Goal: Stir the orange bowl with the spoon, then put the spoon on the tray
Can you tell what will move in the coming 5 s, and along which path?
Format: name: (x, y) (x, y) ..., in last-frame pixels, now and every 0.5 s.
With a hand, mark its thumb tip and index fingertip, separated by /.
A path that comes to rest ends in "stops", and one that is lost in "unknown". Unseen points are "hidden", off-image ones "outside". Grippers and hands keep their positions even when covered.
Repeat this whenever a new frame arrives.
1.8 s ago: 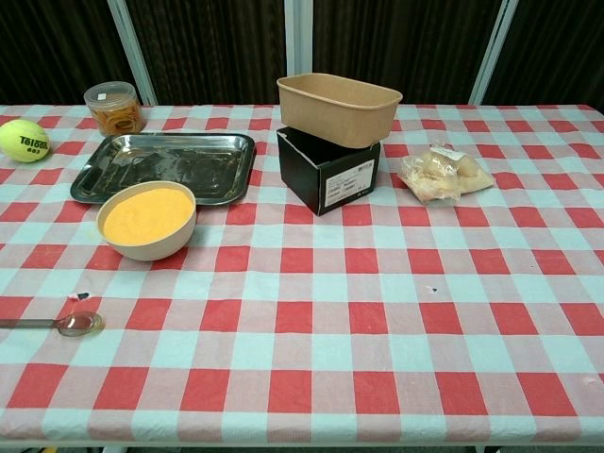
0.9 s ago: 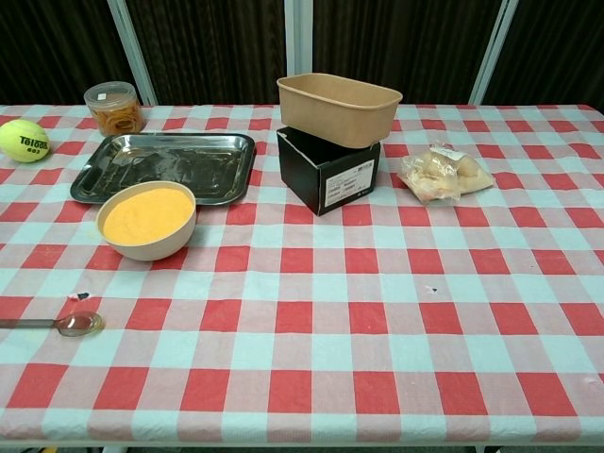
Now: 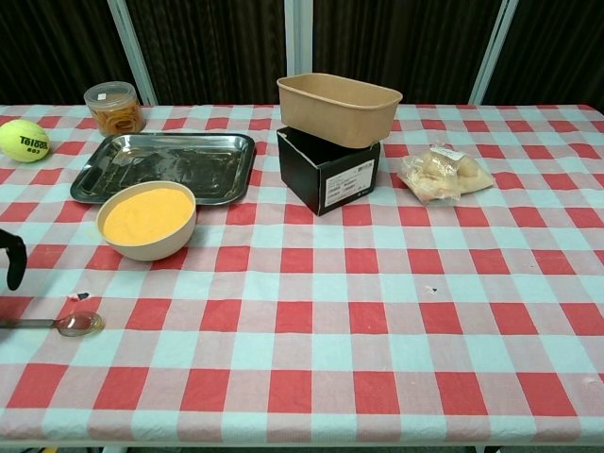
clear plastic spoon: (55, 324) (55, 324) (55, 324) (52, 324) (40, 247) (85, 184) (109, 177) (118, 185) (121, 192) stops
left robot hand: (0, 310)/(12, 287) (18, 329)/(28, 310) (22, 331)/(32, 314) (23, 324)/(29, 311) (9, 243)/(15, 231) (54, 168)/(64, 159) (80, 153)/(91, 146) (92, 166)/(103, 158) (99, 179)/(130, 157) (95, 179)/(154, 129) (101, 186)/(139, 157)

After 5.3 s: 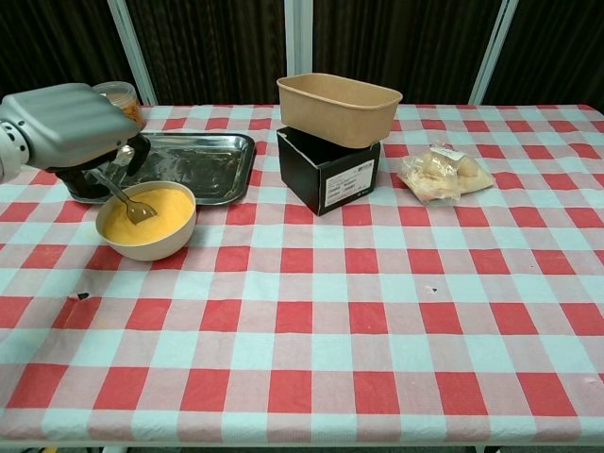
clear plastic spoon: (122, 195) (122, 195) (122, 195) (122, 188) (123, 179) (122, 191) (130, 201) (124, 187) (128, 189) (134, 200) (124, 201)
left robot hand: (105, 191)/(129, 174) (104, 190)/(121, 178) (105, 190)/(118, 181) (101, 178)/(113, 169) (99, 160)/(110, 152) (101, 178)/(113, 169) (113, 194)/(124, 184) (99, 174)/(109, 164) (103, 176)/(114, 166) (113, 192)/(126, 182) (105, 197)/(116, 186)

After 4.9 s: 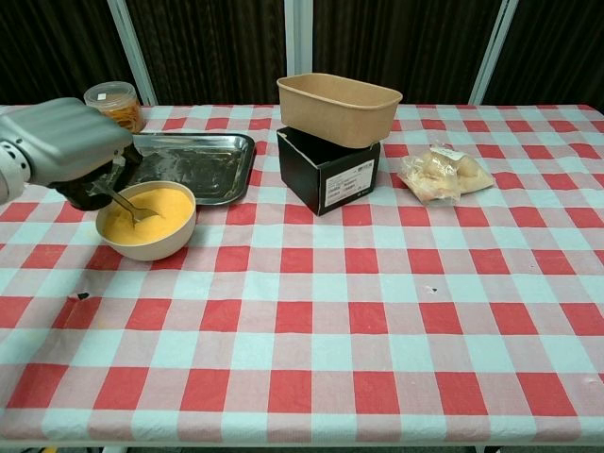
clear plastic spoon: (126, 204) (120, 191) (123, 184) (130, 161) (138, 159) (131, 166) (138, 163) (150, 151) (161, 161) (164, 171) (164, 171)
left robot hand: (108, 200)/(118, 189) (97, 184)/(106, 173) (99, 170)/(109, 160) (105, 148)/(117, 138) (115, 147)/(127, 136) (110, 154)/(123, 143) (113, 149)/(125, 138) (125, 144)/(133, 133) (129, 142)/(142, 125) (125, 136)/(144, 108) outside

